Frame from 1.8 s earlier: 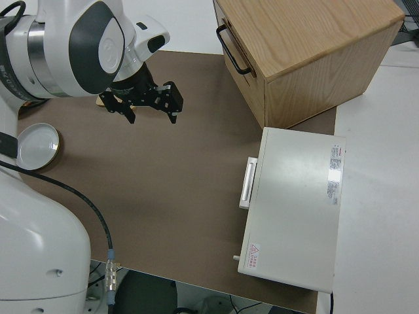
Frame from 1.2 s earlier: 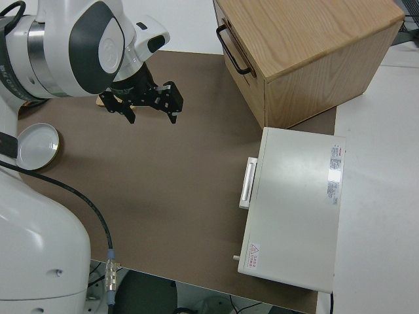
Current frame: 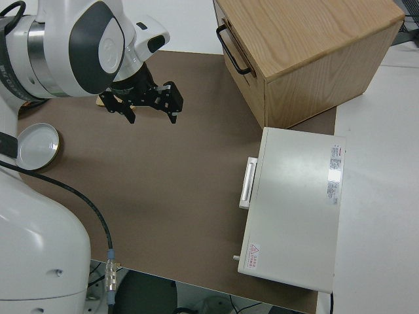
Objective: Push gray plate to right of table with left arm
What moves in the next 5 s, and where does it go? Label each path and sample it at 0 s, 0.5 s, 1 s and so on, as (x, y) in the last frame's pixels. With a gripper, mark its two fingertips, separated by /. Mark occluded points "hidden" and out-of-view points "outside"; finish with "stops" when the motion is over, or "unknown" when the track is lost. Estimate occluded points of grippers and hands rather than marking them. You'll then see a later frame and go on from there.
gray plate: (36, 147) (36, 147) (36, 147) (36, 147) (36, 147) (36, 147) (36, 147) (32, 148) (32, 150) (31, 151) (51, 157)
left gripper: outside outside outside outside outside (18, 152)/(20, 149) (21, 156)/(23, 153) (14, 153)/(16, 151) (12, 154)/(14, 151) (12, 155)/(14, 152) (31, 161)/(33, 158)

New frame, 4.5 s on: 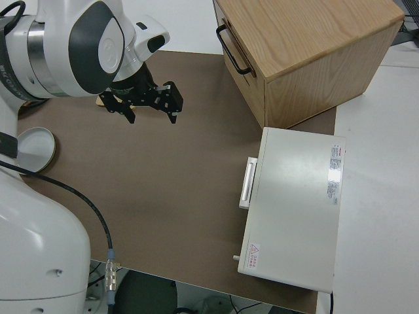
gray plate: (31, 151) (52, 158) (73, 164) (93, 171) (113, 177) (120, 179) (127, 182) (134, 184) stops
left gripper: (12, 155)/(14, 152) (32, 162)/(34, 159) (53, 168)/(54, 165) (72, 175)/(74, 172) (90, 182)/(92, 179) (99, 184)/(101, 181) (109, 186)/(111, 183) (115, 188)/(118, 185) (87, 175)/(97, 174) (60, 162)/(76, 162) (35, 150)/(58, 152)

